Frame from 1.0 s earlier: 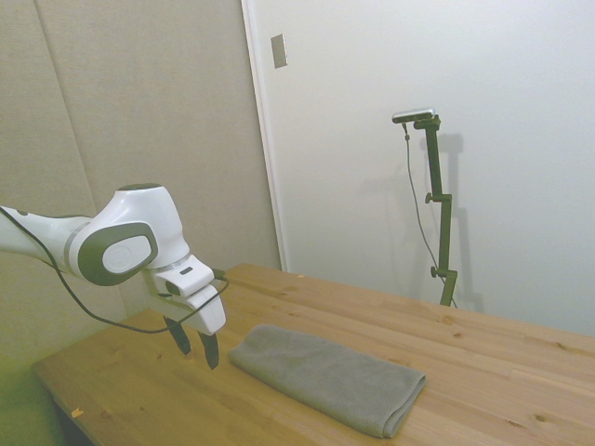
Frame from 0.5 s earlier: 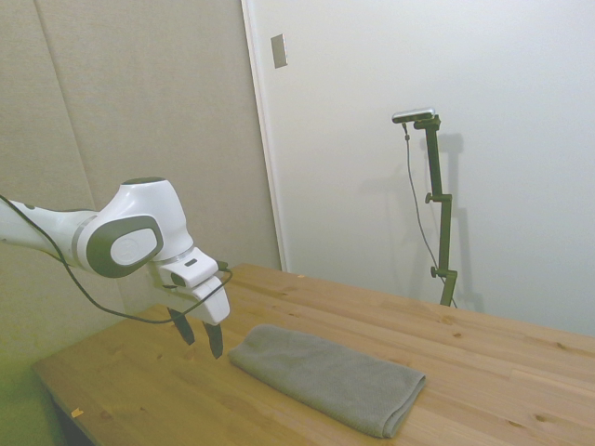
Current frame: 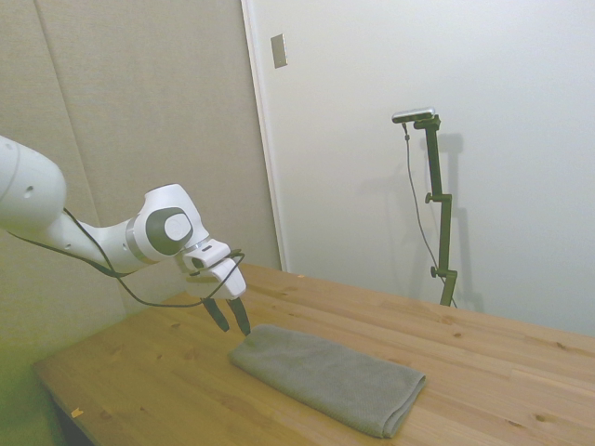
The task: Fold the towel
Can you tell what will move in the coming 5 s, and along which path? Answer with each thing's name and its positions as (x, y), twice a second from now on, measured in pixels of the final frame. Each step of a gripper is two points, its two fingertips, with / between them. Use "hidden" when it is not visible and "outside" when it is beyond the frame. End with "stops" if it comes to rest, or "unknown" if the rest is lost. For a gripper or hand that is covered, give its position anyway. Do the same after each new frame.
gray towel: (330, 377) (330, 377) (330, 377) (330, 377) (330, 377) (330, 377) (330, 377) (330, 377) (331, 377) (333, 372) (340, 369)
gripper: (247, 331)/(228, 328) (247, 323)/(231, 326) (250, 321)/(234, 324) (248, 323)/(232, 327) (249, 331)/(234, 335) (257, 336)/(242, 342) (267, 338)/(252, 346) (266, 344)/(255, 349) (266, 345)/(260, 347) (272, 326)/(272, 326) (289, 321)/(288, 321)

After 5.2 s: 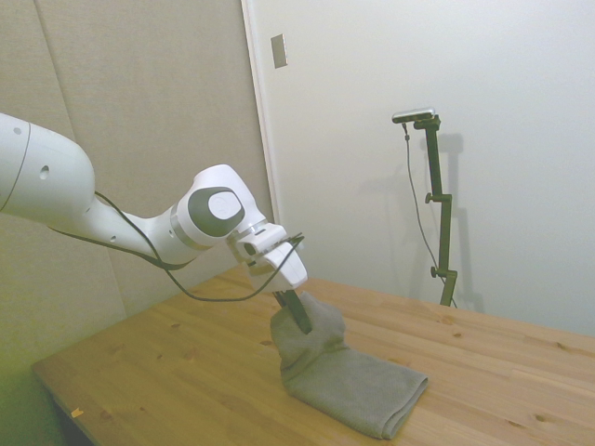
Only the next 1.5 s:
gray towel: (344, 370) (360, 381) (369, 388) (373, 395)
gripper: (304, 327)/(303, 327) (333, 348)/(332, 347) (351, 360)/(350, 359) (365, 358)/(360, 355)

